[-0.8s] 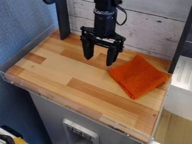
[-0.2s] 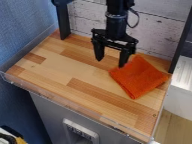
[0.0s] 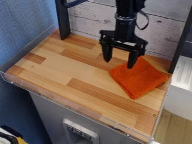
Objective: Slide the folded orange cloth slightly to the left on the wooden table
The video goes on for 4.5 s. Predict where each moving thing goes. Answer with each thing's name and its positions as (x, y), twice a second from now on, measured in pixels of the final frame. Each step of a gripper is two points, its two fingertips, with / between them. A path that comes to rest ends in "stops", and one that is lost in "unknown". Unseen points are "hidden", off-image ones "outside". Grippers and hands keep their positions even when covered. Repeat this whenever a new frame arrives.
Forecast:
folded orange cloth: (138, 77) (138, 77) (138, 77) (138, 77) (138, 77) (138, 77) (137, 73) (134, 69) (126, 66) (121, 70)
black robot gripper: (107, 62)/(129, 69) (122, 61)/(145, 68) (135, 67)/(146, 70) (140, 75)/(144, 76) (140, 81)/(143, 82) (141, 87)/(144, 88) (139, 84)/(143, 85) (137, 78)/(140, 79) (127, 76)/(131, 77) (111, 71)/(125, 76)

